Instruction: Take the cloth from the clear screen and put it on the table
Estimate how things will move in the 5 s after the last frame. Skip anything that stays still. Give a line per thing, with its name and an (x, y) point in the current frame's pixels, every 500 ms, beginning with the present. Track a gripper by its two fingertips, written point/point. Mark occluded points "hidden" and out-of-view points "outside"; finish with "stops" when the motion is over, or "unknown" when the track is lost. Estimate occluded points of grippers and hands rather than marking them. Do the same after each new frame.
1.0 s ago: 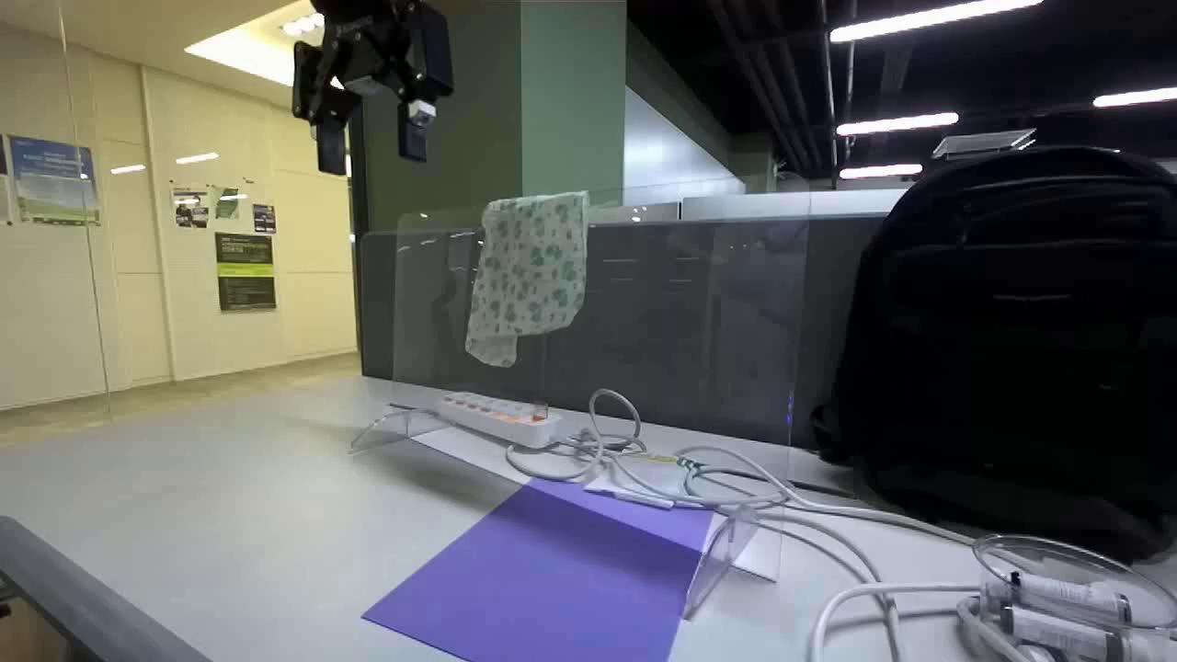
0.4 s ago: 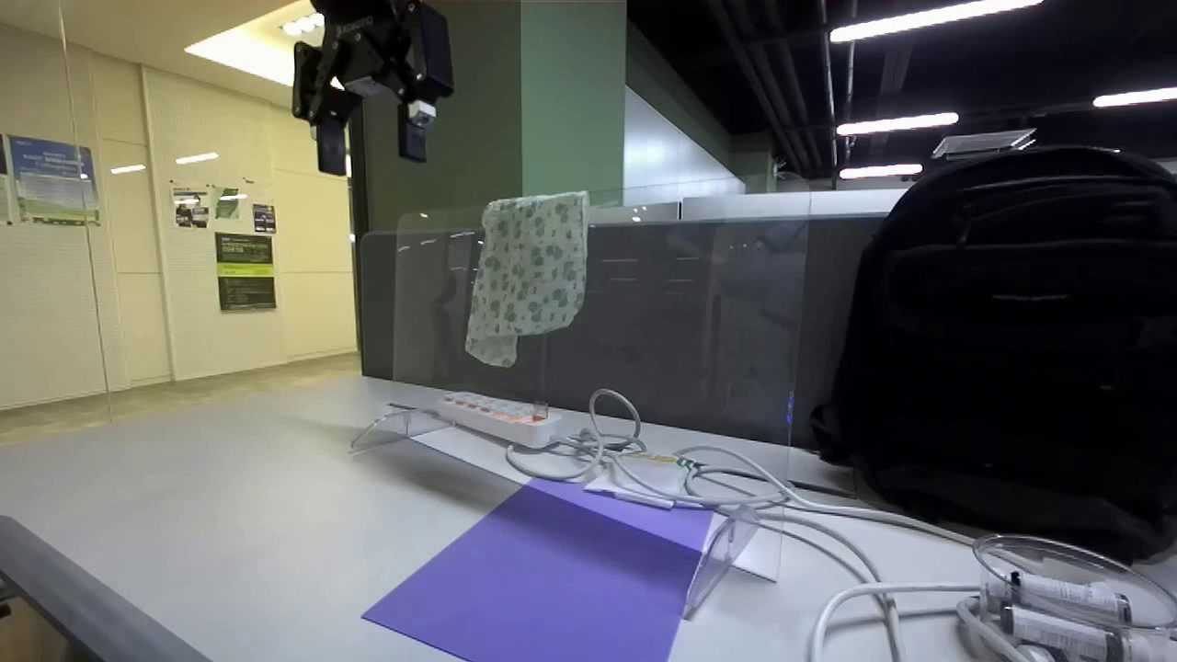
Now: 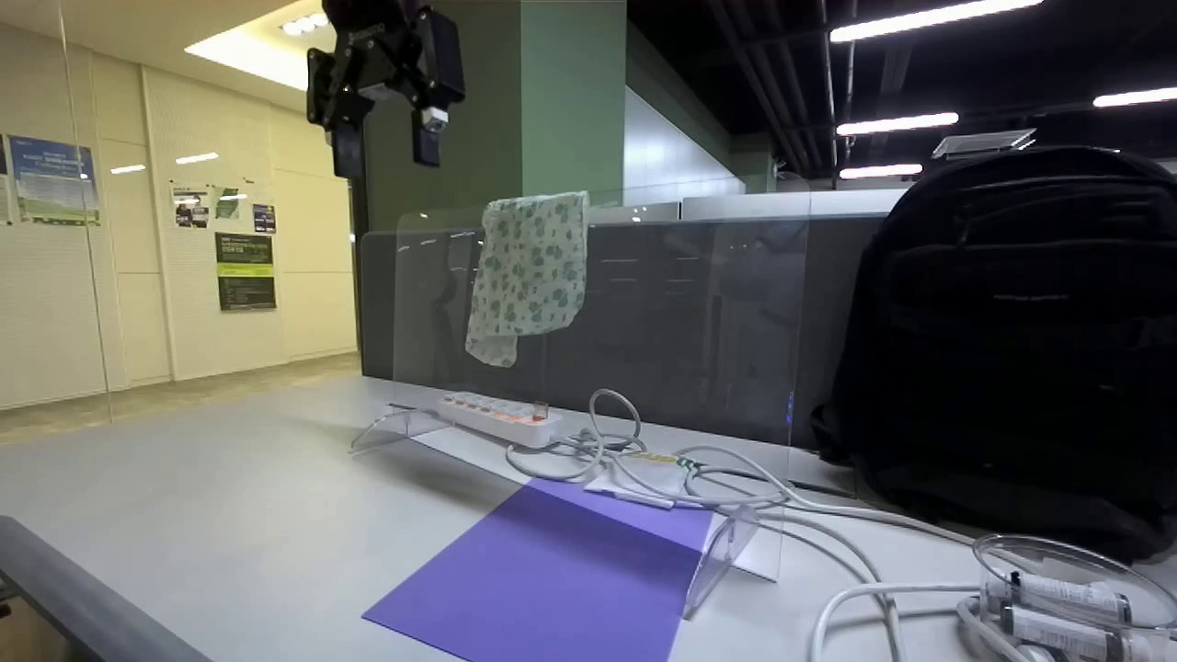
green patterned cloth: (530, 272) (530, 272) (530, 272) (530, 272) (530, 272) (528, 274) (520, 282) (511, 290) (486, 324) (459, 401) (445, 503)
gripper: (427, 165)/(354, 177) (523, 172)/(453, 186) (567, 173)/(500, 188) (576, 182)/(510, 196) (575, 217)/(517, 224) (560, 235)/(514, 238) (546, 241)/(529, 242) (511, 256)/(510, 256) (485, 285)/(484, 285) (458, 305)/(451, 306) (463, 313)/(425, 314)

